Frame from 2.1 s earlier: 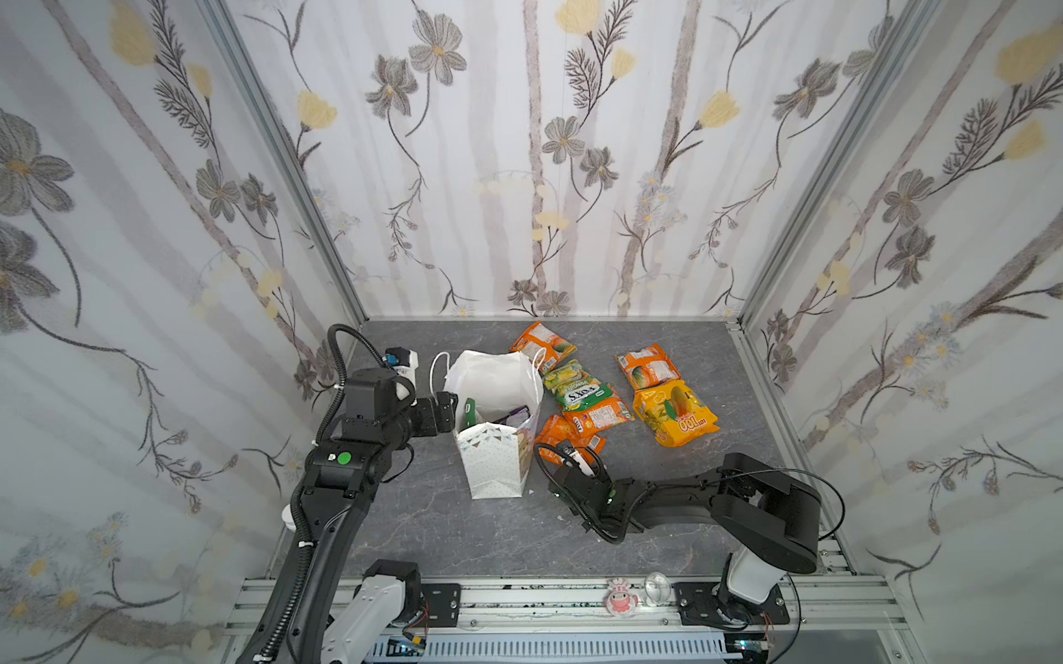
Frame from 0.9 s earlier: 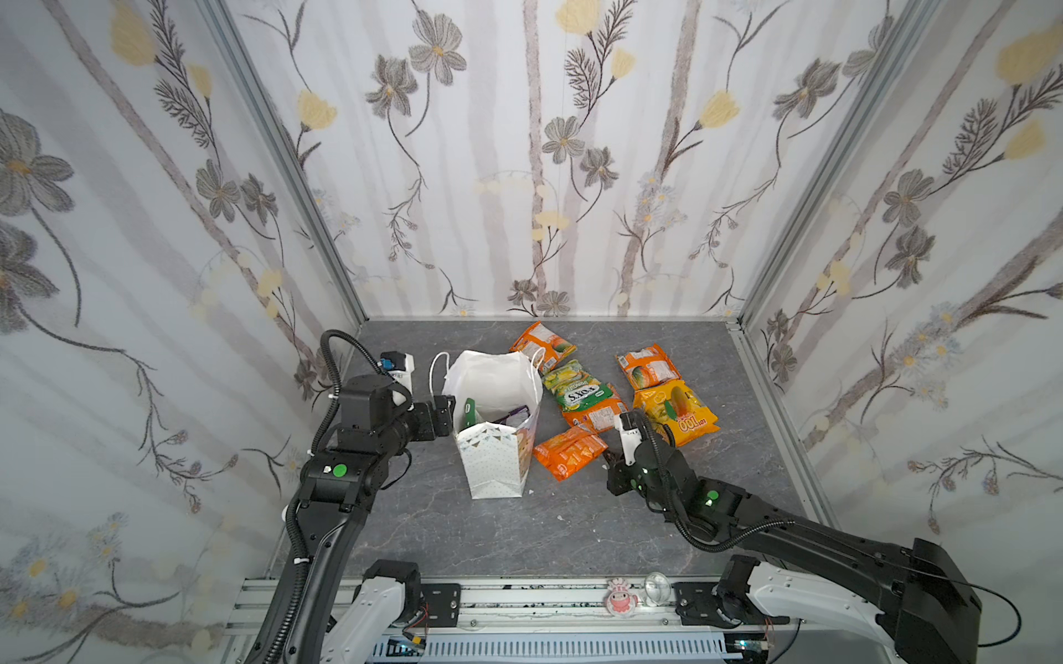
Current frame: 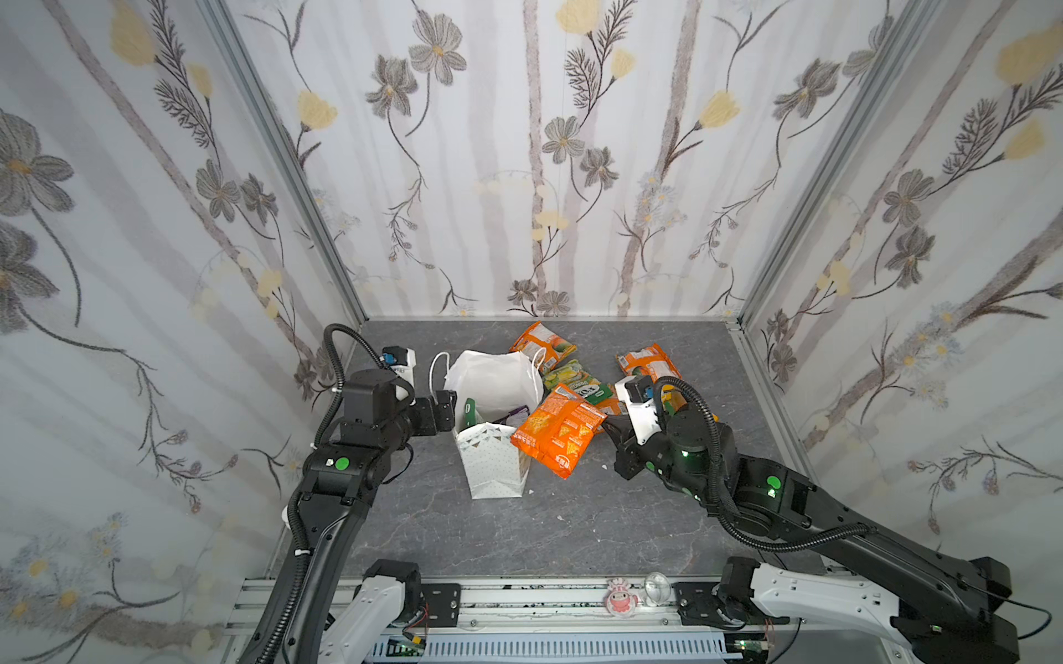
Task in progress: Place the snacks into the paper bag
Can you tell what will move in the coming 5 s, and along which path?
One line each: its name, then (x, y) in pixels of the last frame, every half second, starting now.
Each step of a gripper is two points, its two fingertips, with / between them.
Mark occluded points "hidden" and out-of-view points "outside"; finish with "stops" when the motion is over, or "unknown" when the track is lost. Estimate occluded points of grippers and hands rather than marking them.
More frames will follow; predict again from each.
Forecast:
orange snack packet: (558, 432) (540, 412) (520, 369) (518, 367) (502, 369) (496, 369) (490, 369) (486, 373) (481, 380) (479, 388) (481, 405)
right gripper: (598, 425)/(601, 420) (581, 397)/(585, 392) (546, 365)/(550, 360) (525, 372)/(530, 367) (502, 372)/(507, 367) (495, 370)/(500, 365) (488, 369)/(493, 364) (483, 372)/(489, 367) (476, 379)/(484, 373) (473, 386)/(485, 376) (488, 392)/(501, 380)

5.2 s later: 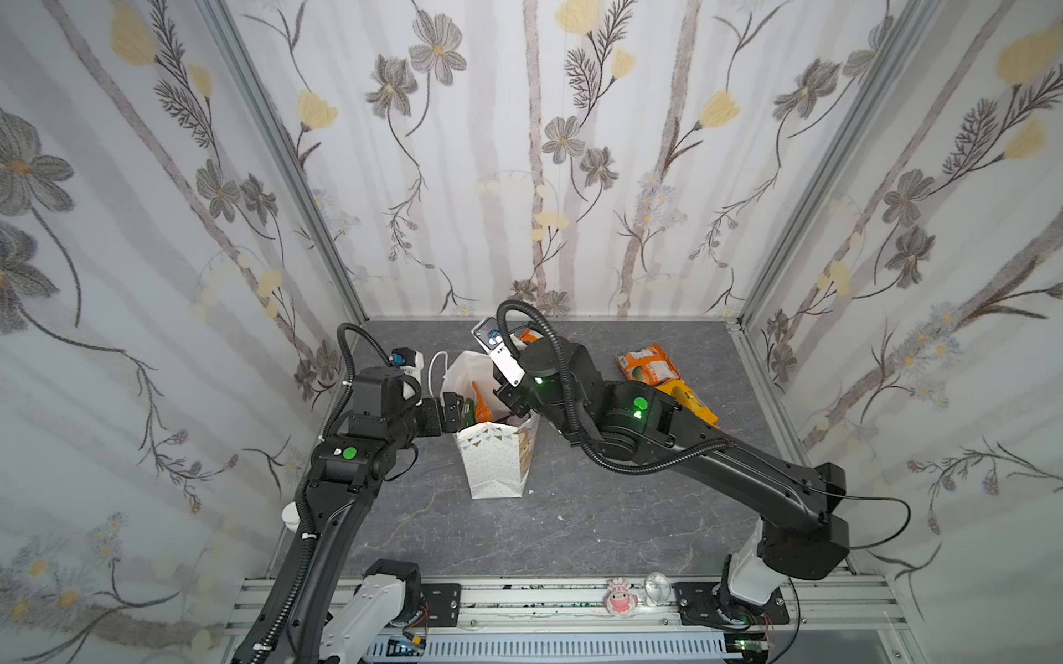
right gripper: (493, 393)/(507, 382) (586, 422)/(603, 413) (585, 438)/(603, 430) (582, 445)/(600, 437) (575, 438)/(593, 428) (568, 430)/(586, 419) (569, 422)/(585, 413) (580, 417)/(588, 412) (594, 417)/(598, 413) (604, 412)/(607, 407) (608, 408)/(611, 403)

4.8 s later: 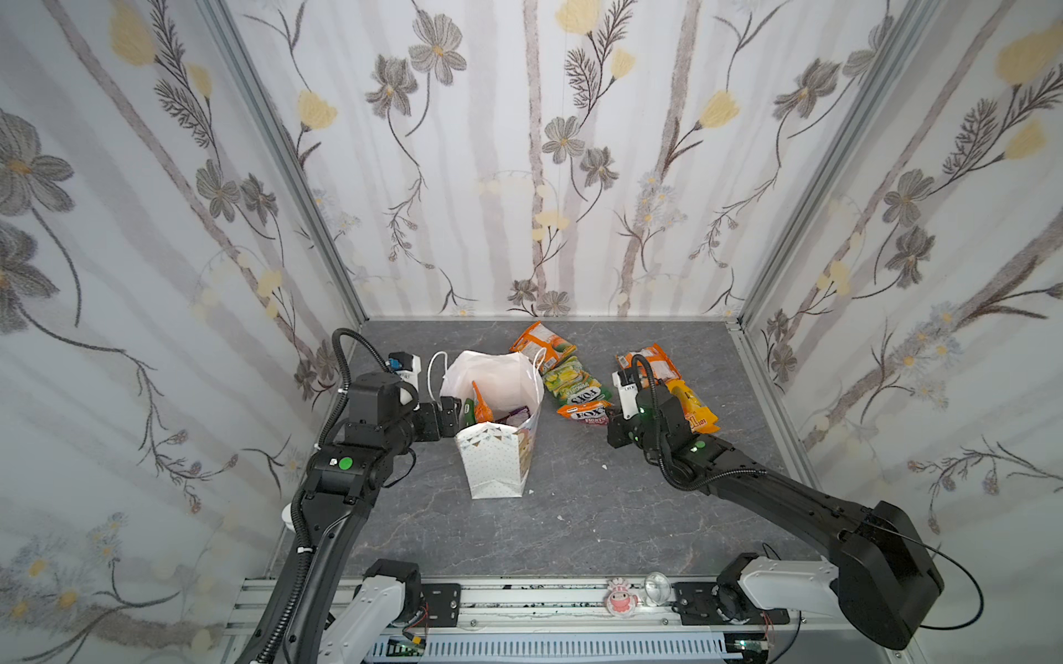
orange Fox's candy packet: (586, 410) (590, 406) (591, 397) (587, 387) (574, 375) (543, 372) (517, 362) (495, 377) (503, 378) (507, 385) (507, 388)
right gripper: (606, 412)/(610, 407) (612, 400)/(614, 395) (613, 381)/(614, 376) (605, 363)/(607, 358) (590, 347)/(591, 342) (558, 337)/(560, 332) (522, 325)/(523, 320) (503, 340)/(505, 335) (514, 346)/(517, 341) (515, 355)/(518, 350) (513, 365)/(517, 360)

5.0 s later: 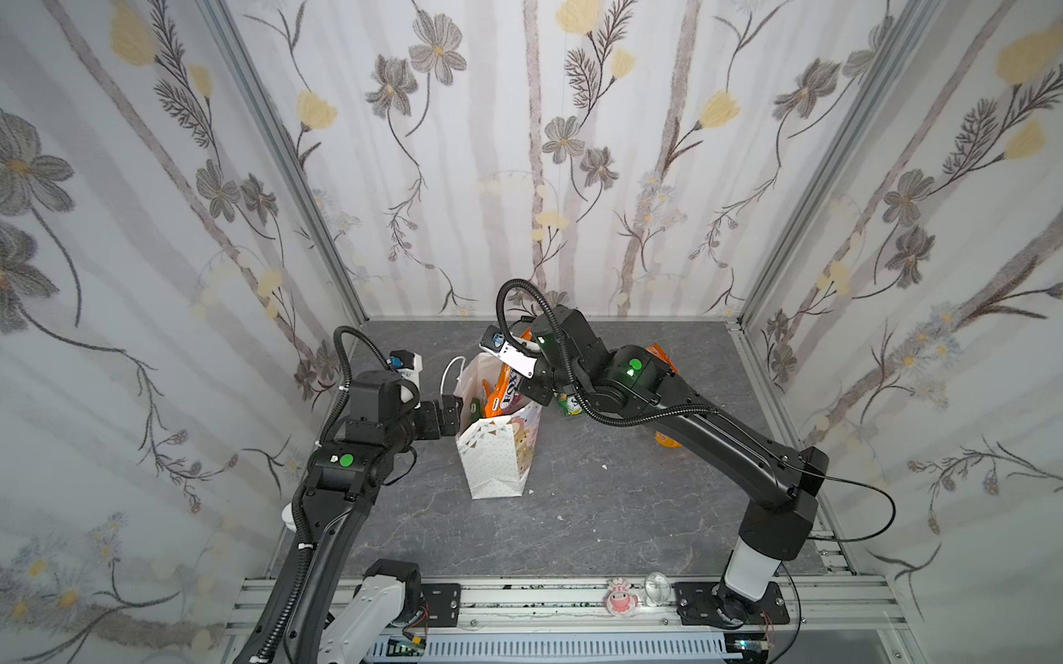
orange Fox's candy packet: (507, 388) (507, 392) (514, 408) (524, 420) stops
right gripper: (513, 365)/(517, 360) (513, 369)/(518, 364) (512, 379)/(524, 369) (524, 383)/(540, 370) (558, 386)/(573, 375) (611, 391)/(627, 384) (633, 397)/(651, 392) (638, 408)/(656, 402) (635, 408)/(653, 400) (635, 406)/(649, 399) (636, 403)/(644, 398)

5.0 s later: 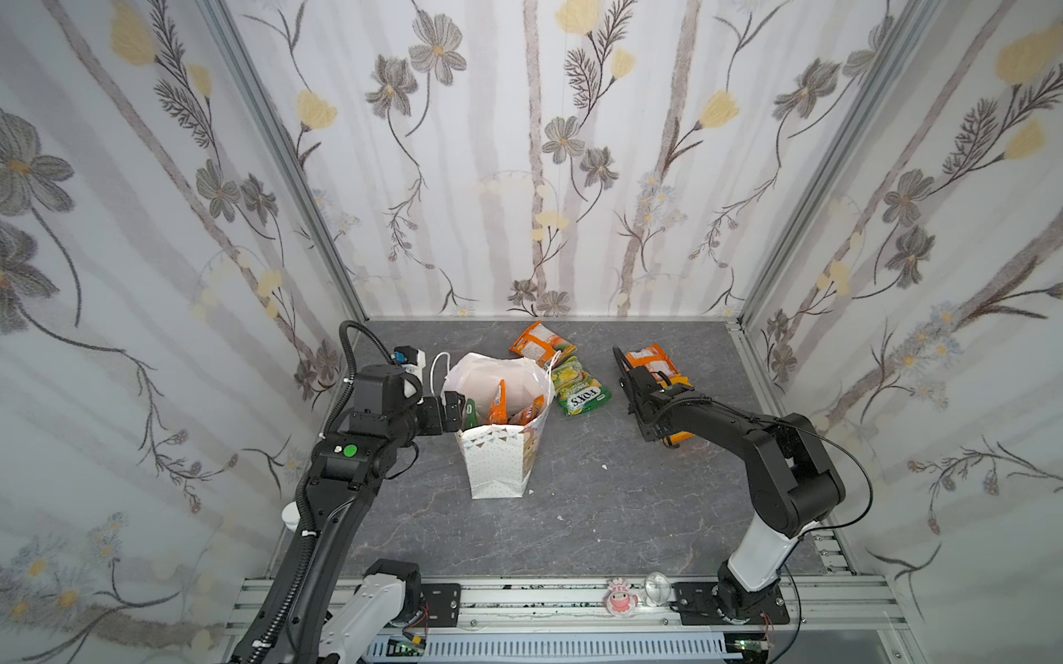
yellow mango snack packet: (669, 410) (663, 408) (654, 407) (653, 408) (641, 423) (633, 436) (625, 448) (628, 450) (630, 450) (635, 448) (637, 443)
right gripper: (636, 403)/(644, 398) (641, 403)/(649, 398) (648, 408)/(653, 403) (654, 410)/(658, 405) (649, 405)/(653, 400) (639, 438)/(644, 433) (630, 471)/(635, 466) (636, 485)/(641, 480) (640, 481)/(644, 476) (647, 477)/(652, 472) (650, 469)/(655, 464)

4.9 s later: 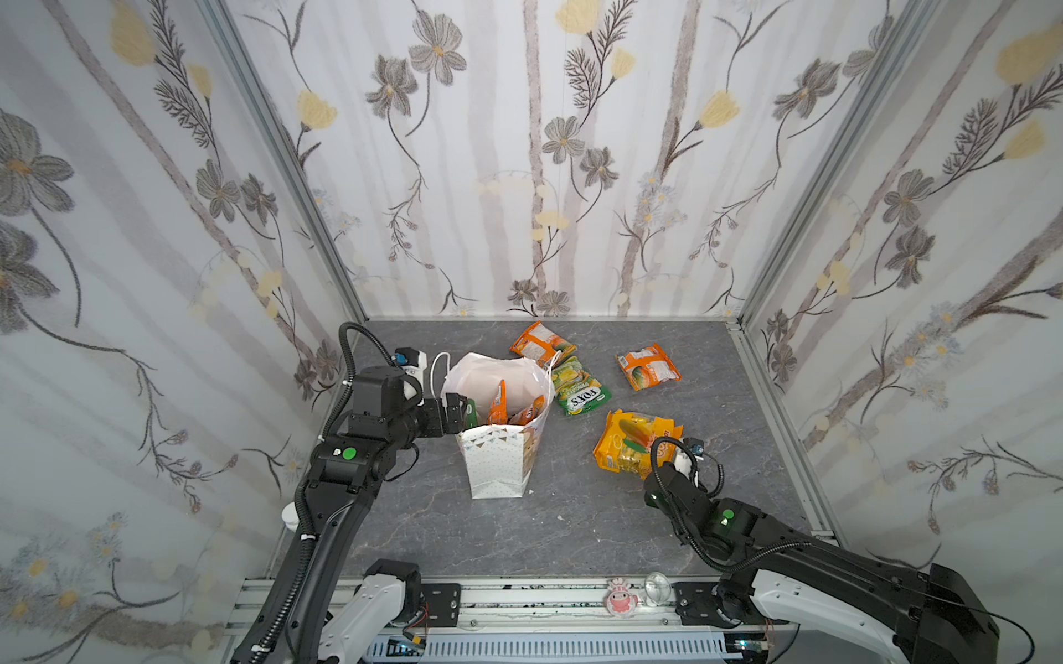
yellow mango snack packet: (638, 445) (633, 435) (625, 445) (617, 456) (610, 466) (613, 469) (616, 471) (614, 467) (614, 435) (599, 400) (591, 387)
right gripper: (651, 471)/(656, 466) (644, 461)/(651, 455) (624, 453)/(633, 447) (605, 445)/(615, 439) (585, 437)/(596, 432) (600, 455)/(611, 449) (615, 474)/(626, 466) (623, 473)/(630, 467) (622, 436)/(627, 431) (608, 399)/(613, 394) (603, 383)/(608, 378)

